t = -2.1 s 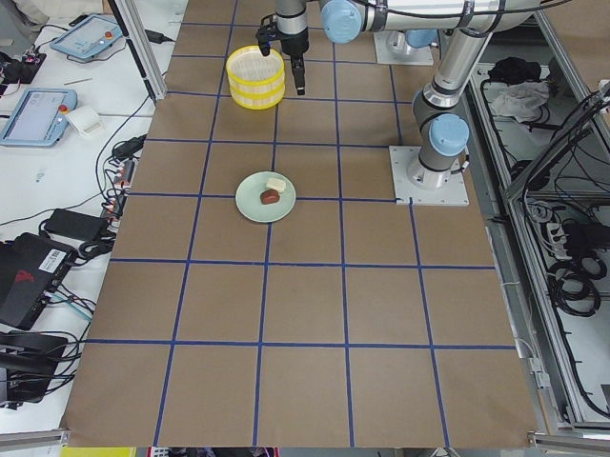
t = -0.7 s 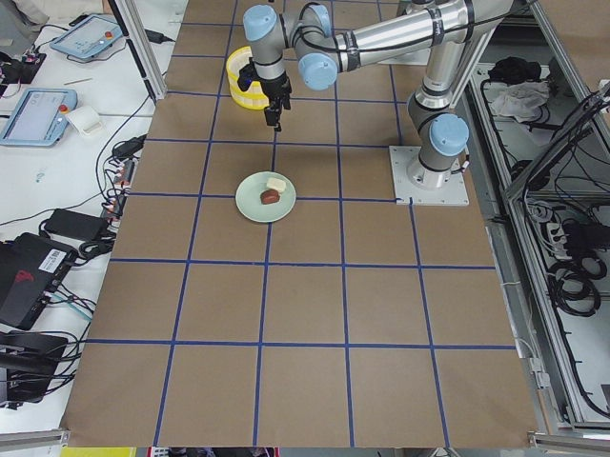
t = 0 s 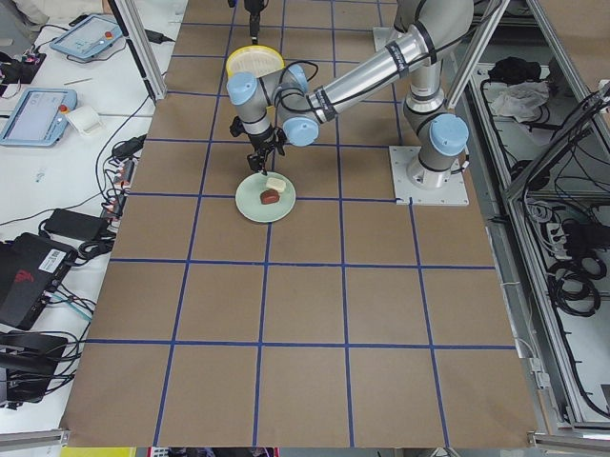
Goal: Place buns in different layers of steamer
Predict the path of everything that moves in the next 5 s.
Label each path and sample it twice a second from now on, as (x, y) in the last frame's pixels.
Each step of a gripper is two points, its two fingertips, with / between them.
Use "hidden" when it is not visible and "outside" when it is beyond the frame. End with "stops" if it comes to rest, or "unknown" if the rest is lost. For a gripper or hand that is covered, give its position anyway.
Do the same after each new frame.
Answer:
white bun: (275, 185) (275, 185) (275, 185) (275, 184) (273, 181) (271, 178) (268, 151) (261, 109) (255, 86) stops
yellow steamer layer: (255, 70) (255, 70) (255, 70) (255, 66) (255, 54) (255, 42) (261, 19) (269, 2) (270, 2) (270, 3) (268, 7)
right gripper: (264, 175)/(282, 155) (264, 180)/(280, 164) (263, 184)/(277, 172) (263, 186)/(275, 177) (264, 182)/(272, 175) (265, 177)/(270, 172) (262, 149)/(265, 146) (255, 105)/(258, 101) (248, 82)/(251, 78) stops
left gripper: (254, 45)/(254, 37) (255, 49)/(255, 41) (255, 53)/(255, 45) (255, 51)/(255, 44) (255, 39)/(255, 33) (255, 27)/(255, 21) (257, 12)/(257, 8) outside outside outside outside

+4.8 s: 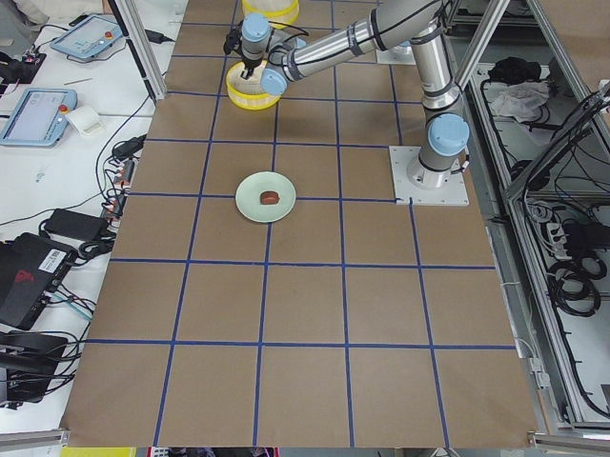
brown bun: (270, 197) (270, 197) (270, 197) (270, 197) (270, 197) (270, 197) (270, 197) (269, 195) (267, 189) (264, 184) (259, 163)
yellow steamer layer: (270, 4) (267, 10) (263, 16) (258, 28) (249, 52) (247, 65) (250, 69) stops
right gripper: (244, 79)/(248, 75) (244, 87)/(246, 82) (243, 95)/(245, 88) (246, 114)/(247, 106) (258, 158)/(257, 151) (267, 187)/(265, 179) (274, 205)/(271, 194) (271, 205)/(270, 193) (269, 198)/(267, 187) (266, 190)/(264, 180) (260, 167)/(259, 159)

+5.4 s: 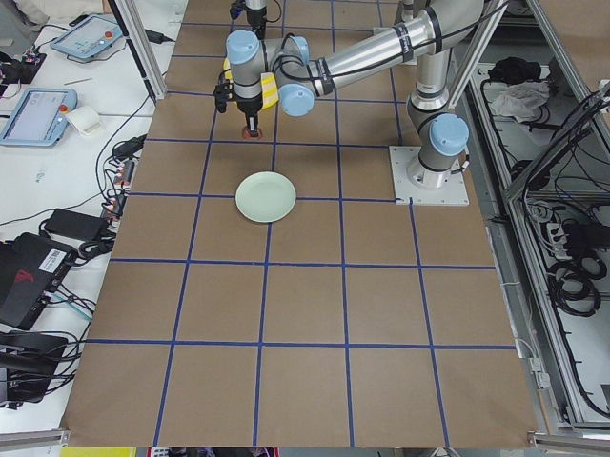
brown bun: (252, 133) (250, 100) (249, 74) (252, 66) (253, 59) (252, 62) (251, 66) stops
right gripper: (253, 137)/(253, 129) (253, 104)/(253, 96) (253, 79)/(253, 70) (255, 71)/(255, 63) (256, 65)/(256, 56) (254, 67)/(255, 58) (253, 70)/(253, 61) (257, 74)/(258, 65) (271, 82)/(272, 74) (285, 90)/(285, 82) (285, 91)/(285, 83)

